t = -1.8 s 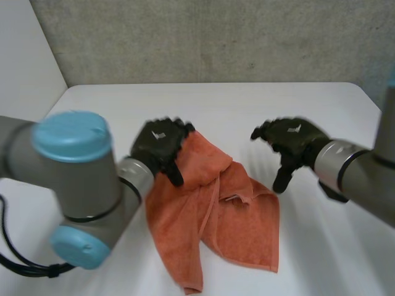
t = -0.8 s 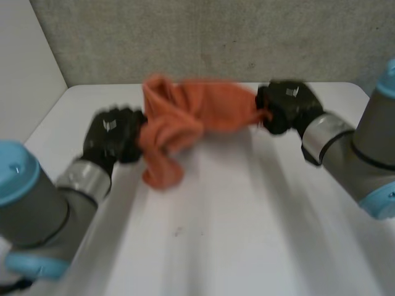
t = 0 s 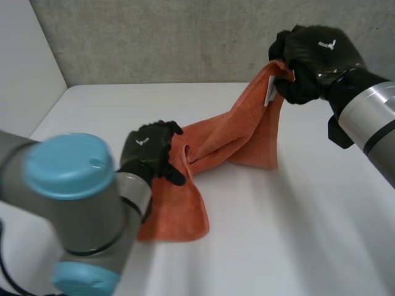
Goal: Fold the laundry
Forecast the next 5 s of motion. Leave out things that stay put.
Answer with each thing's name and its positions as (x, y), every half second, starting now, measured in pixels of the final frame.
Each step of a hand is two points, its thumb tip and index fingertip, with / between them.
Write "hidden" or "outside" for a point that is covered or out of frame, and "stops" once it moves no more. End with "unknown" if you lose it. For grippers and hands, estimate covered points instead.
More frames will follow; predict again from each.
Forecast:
orange towel: (215, 157) (233, 150) (214, 173) (201, 186) (184, 95) (175, 59) (179, 100) (184, 141) (183, 162) (179, 170) (187, 164)
left hand: (182, 182)/(181, 132) (203, 175)/(196, 138) (167, 182)/(162, 157) (139, 186)/(138, 167) (117, 81)/(121, 66) (105, 48)/(110, 32) (101, 111)/(106, 86) (98, 173)/(103, 139) (89, 196)/(97, 163) (78, 193)/(91, 166) (87, 189)/(98, 165)
right hand: (278, 83)/(273, 63) (286, 60)/(284, 38) (286, 114)/(280, 98) (286, 153)/(277, 142) outside outside outside (313, 149)/(308, 139) (313, 165)/(306, 156) (313, 193)/(302, 183) (318, 188)/(308, 178)

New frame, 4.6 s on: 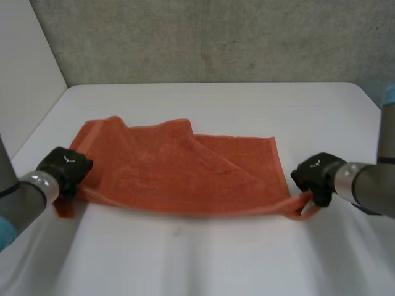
orange towel: (178, 171) (189, 162) (200, 152) (206, 145) (211, 166) (223, 69) (217, 90) (214, 159) (218, 168) (220, 158) (221, 160)
left hand: (75, 192)/(90, 166) (89, 188)/(100, 165) (103, 184)/(111, 164) (100, 183)/(107, 163) (64, 197)/(77, 175) outside (99, 139)/(104, 123) (80, 184)/(92, 165) (88, 173)/(99, 155) (108, 135)/(118, 108) (108, 145)/(125, 99)
right hand: (314, 199)/(301, 188) (319, 185)/(309, 175) (324, 172)/(317, 162) (347, 166)/(342, 157) (372, 206)/(357, 194) outside (329, 147)/(323, 137) (365, 185)/(354, 175) (362, 174)/(352, 162) (335, 147)/(328, 121) (340, 168)/(332, 133)

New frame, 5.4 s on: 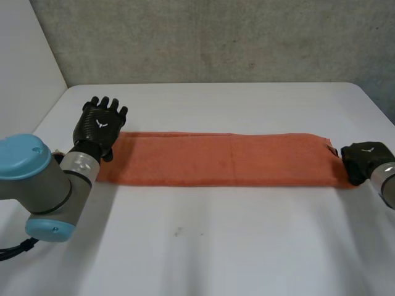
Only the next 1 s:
right hand: (354, 181)/(345, 165) (369, 186)/(360, 163) (347, 189)/(337, 168)

